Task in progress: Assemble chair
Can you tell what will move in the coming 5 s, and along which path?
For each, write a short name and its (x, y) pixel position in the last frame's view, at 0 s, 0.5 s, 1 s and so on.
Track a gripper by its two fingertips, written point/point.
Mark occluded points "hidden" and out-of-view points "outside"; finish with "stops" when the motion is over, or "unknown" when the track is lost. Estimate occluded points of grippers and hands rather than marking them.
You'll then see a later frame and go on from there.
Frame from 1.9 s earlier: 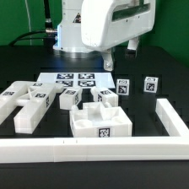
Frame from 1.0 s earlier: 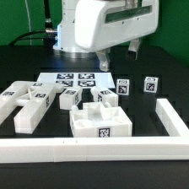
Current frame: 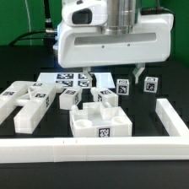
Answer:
white chair seat: (101, 122) (101, 122) (101, 122) (101, 122) (101, 122) (104, 122) (110, 121) (126, 124) (134, 126) stops
gripper: (96, 85)/(129, 83) (99, 100)/(133, 96) (98, 110)/(132, 106) (103, 121)/(136, 116) (118, 120)/(125, 119) (121, 119)/(123, 119) (126, 120)/(127, 119) (146, 124)/(148, 123) (156, 126)/(158, 126) (153, 125)/(159, 125) (134, 105)/(165, 103)

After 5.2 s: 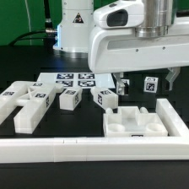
gripper: (129, 94)/(163, 91) (126, 96)/(159, 92) (100, 94)/(129, 89) (99, 95)/(127, 88) (98, 89)/(124, 83) (98, 89)/(124, 85) (93, 93)/(121, 90) (91, 94)/(118, 90) (94, 102)/(120, 94) (97, 106)/(122, 98) (104, 104)/(115, 101)

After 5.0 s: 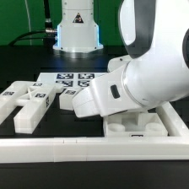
white chair leg: hidden hidden (111, 73) (114, 70) (119, 63) (123, 69) (128, 73) (136, 80) (145, 86) (152, 93) (160, 100)
gripper: (104, 104)/(115, 101) (105, 97)/(117, 94) (108, 80)/(120, 77) (112, 70)/(125, 68) (118, 60)/(132, 59) (122, 58)/(137, 57) (121, 61)/(136, 60) (144, 67)/(161, 65) (137, 70)/(154, 69) (150, 78)/(167, 77) (155, 86)/(172, 84)

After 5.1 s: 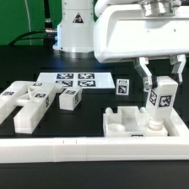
white chair leg: (161, 101) (159, 106) (160, 108) (157, 108) stops
gripper: (155, 87)/(171, 85) (153, 92)/(168, 91) (155, 95)/(170, 94) (148, 96)/(176, 93) (142, 95)/(177, 92) (144, 76)/(179, 74) (147, 85)/(181, 79) (142, 94)/(177, 88) (143, 100)/(175, 94) (151, 98)/(167, 95) (149, 97)/(167, 97)

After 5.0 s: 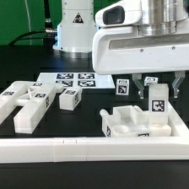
white chair seat: (135, 125) (142, 123) stops
white chair leg: (158, 107) (163, 107) (165, 107) (165, 107) (165, 107) (164, 107) (164, 107) (164, 108) (163, 108) (163, 108) (167, 109)
gripper: (149, 97)/(167, 97) (154, 96)/(171, 98) (150, 95)/(177, 98) (144, 97)/(185, 96) (147, 99)/(183, 93) (150, 101)/(179, 92) (158, 98)/(172, 95) (155, 98)/(173, 97) (154, 97)/(171, 99) (151, 96)/(174, 100) (145, 98)/(185, 98)

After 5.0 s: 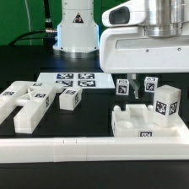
gripper: (145, 98)/(185, 98) (146, 100)/(184, 95) (150, 101)/(180, 94) (159, 99)/(172, 96) (156, 98)/(174, 97) (156, 97)/(174, 99) (158, 97)/(173, 101) (148, 96)/(185, 101) (147, 99)/(187, 98) (148, 102)/(186, 96) (153, 102)/(181, 96)

